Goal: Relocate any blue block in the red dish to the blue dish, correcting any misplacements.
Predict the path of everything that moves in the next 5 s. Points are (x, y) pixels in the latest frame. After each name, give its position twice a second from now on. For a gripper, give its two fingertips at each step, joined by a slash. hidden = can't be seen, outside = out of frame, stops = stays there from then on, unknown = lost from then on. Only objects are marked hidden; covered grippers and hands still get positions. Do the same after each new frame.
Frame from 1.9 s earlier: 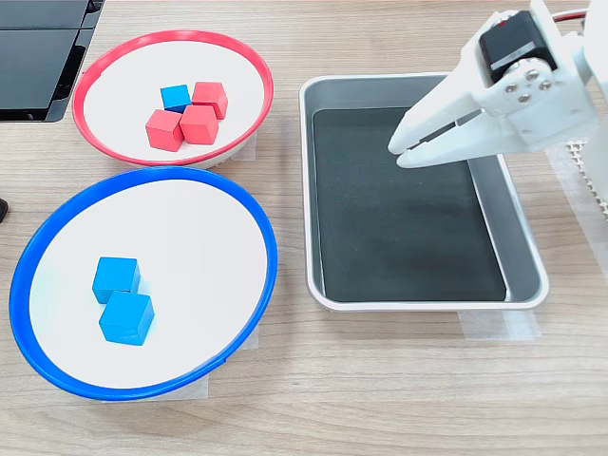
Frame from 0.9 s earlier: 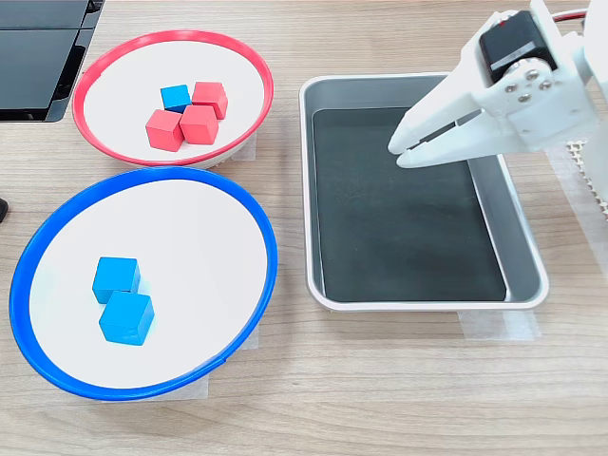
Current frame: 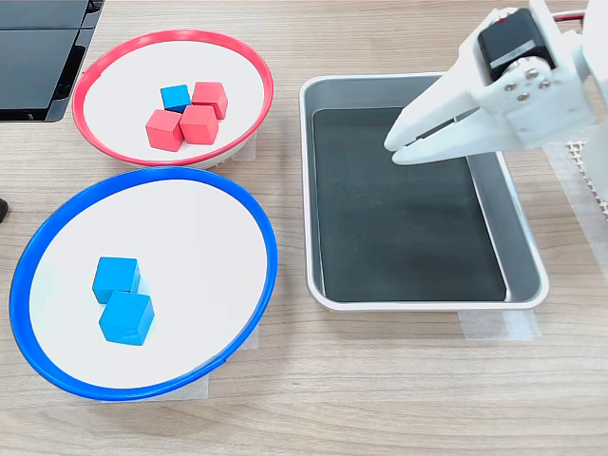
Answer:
blue cube: (176, 99) (176, 99) (176, 99) (176, 99) (176, 99) (175, 99) (174, 100) (173, 101) (180, 88) (188, 71) (162, 103)
red cube: (210, 101) (210, 101) (210, 101) (210, 101) (209, 101) (209, 103) (207, 112) (204, 122) (205, 124) stops
red cube: (199, 124) (199, 124) (199, 124) (199, 124) (199, 124) (198, 126) (196, 133) (191, 138) stops
gripper: (396, 165)/(396, 165) (311, 39)/(311, 39) (190, 27)/(189, 26) (182, 56)/(173, 53) (191, 75)/(165, 66) (187, 95)/(158, 87) (192, 108)/(162, 102) (193, 122)/(163, 116) (207, 127)/(200, 126) (198, 88)/(196, 88) (161, 110)/(159, 110)

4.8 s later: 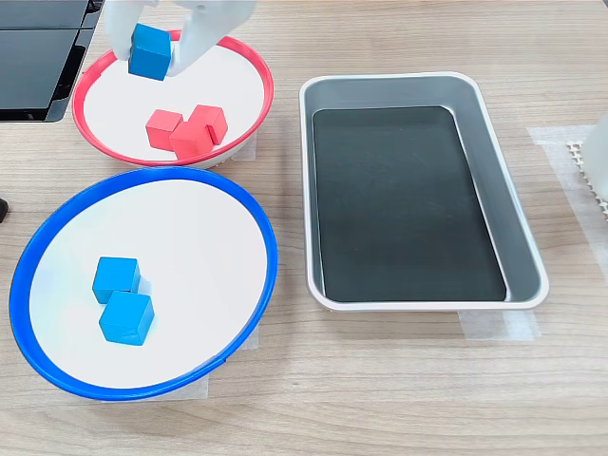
blue cube: (149, 52) (181, 180) (186, 245) (191, 266) (184, 294) (175, 301) stops
gripper: (155, 69)/(154, 68) (192, 198)/(190, 198) (200, 264)/(199, 264) (212, 276)/(209, 276) (224, 283)/(185, 287) (201, 136)/(192, 134) (334, 81)/(334, 81) (410, 158)/(410, 157) (418, 174)/(418, 174) stops

